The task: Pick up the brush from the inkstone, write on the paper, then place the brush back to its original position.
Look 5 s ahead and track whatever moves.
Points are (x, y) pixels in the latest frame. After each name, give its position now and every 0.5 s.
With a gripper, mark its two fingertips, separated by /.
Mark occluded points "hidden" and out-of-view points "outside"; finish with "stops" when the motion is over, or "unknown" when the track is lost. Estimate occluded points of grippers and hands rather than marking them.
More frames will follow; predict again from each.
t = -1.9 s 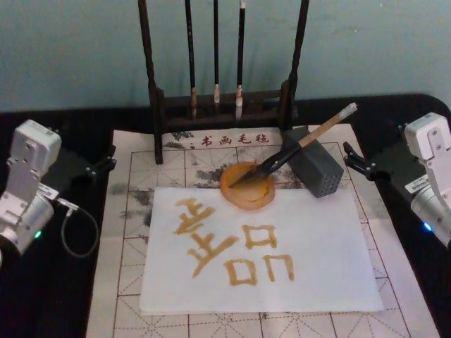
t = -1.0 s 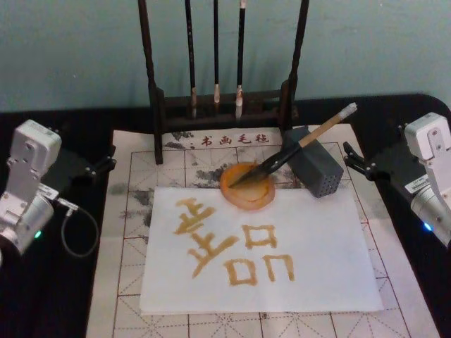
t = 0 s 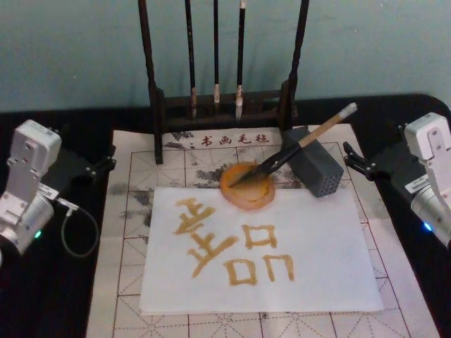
robot's right gripper: (347, 143)/(388, 121) (347, 143)/(388, 121) (347, 143)/(388, 121) (348, 144)/(389, 124) (342, 143)/(377, 140) (336, 127)/(362, 142) (326, 116)/(348, 138) (316, 110)/(337, 132) (312, 106)/(332, 128) (308, 106)/(329, 128) (305, 108)/(327, 128)

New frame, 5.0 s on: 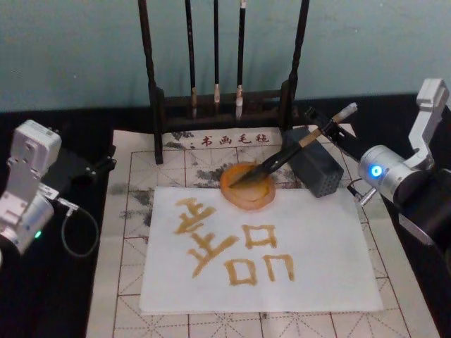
large wooden-handled calligraphy brush: (292, 149) (292, 149) (292, 149) (292, 147) (292, 147) (292, 143) (292, 132) (296, 123) (299, 126) (301, 134) (304, 142)
robot's right gripper: (305, 108)/(327, 128) (306, 107)/(328, 128) (309, 110)/(323, 124) (315, 116)/(320, 120) (315, 116)/(320, 120) (314, 113)/(318, 117) (311, 97)/(316, 101) (311, 86)/(317, 87) (308, 88)/(315, 87) (307, 107)/(313, 103) (302, 116)/(309, 111)

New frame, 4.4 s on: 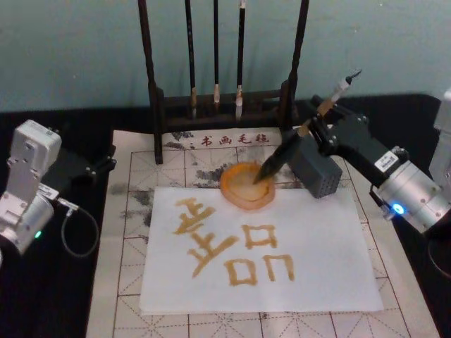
large wooden-handled calligraphy brush: (301, 133) (303, 140) (306, 147) (311, 151) (322, 146) (322, 164) (317, 186) (312, 208) (308, 221) (305, 226) (307, 228)
robot's right gripper: (308, 103)/(314, 99) (303, 115)/(309, 110) (307, 121)/(313, 116) (315, 126)/(321, 120) (329, 116)/(335, 111) (329, 136)/(334, 130) (324, 161)/(329, 153) (310, 185)/(314, 175) (303, 201)/(307, 191) (301, 204)/(304, 194) (301, 206)/(304, 196)

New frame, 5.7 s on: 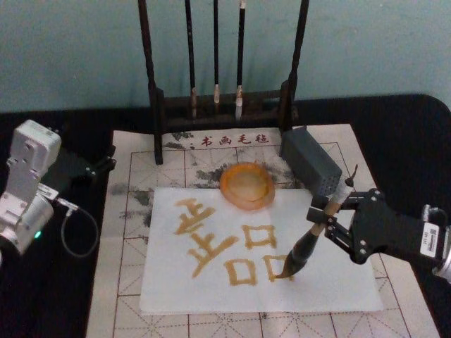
large wooden-handled calligraphy brush: (316, 232) (324, 228) (330, 209) (336, 162) (330, 122) (316, 115) (302, 120) (301, 127) (299, 134) (297, 141) (296, 144)
robot's right gripper: (311, 210)/(315, 200) (320, 208)/(324, 198) (327, 195)/(331, 185) (340, 132)/(346, 124) (342, 80)/(348, 78) (331, 76)/(336, 78) (324, 88)/(328, 92) (326, 99)/(330, 104) (325, 107)/(329, 113) (322, 112)/(326, 118) (321, 116)/(325, 121)

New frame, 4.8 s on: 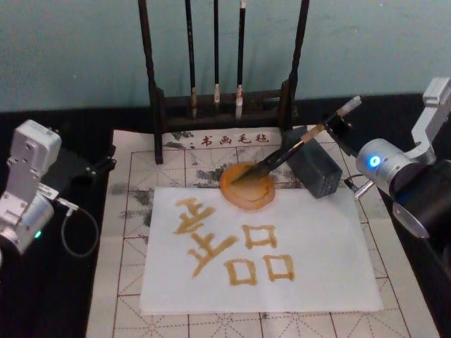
robot's right gripper: (321, 115)/(325, 120) (320, 116)/(324, 122) (320, 115)/(325, 122) (314, 109)/(329, 127) (311, 105)/(332, 132) (318, 109)/(339, 136) (324, 125)/(347, 145) (314, 155)/(345, 153) (304, 178)/(341, 158) (303, 184)/(340, 162) (303, 184)/(340, 162)

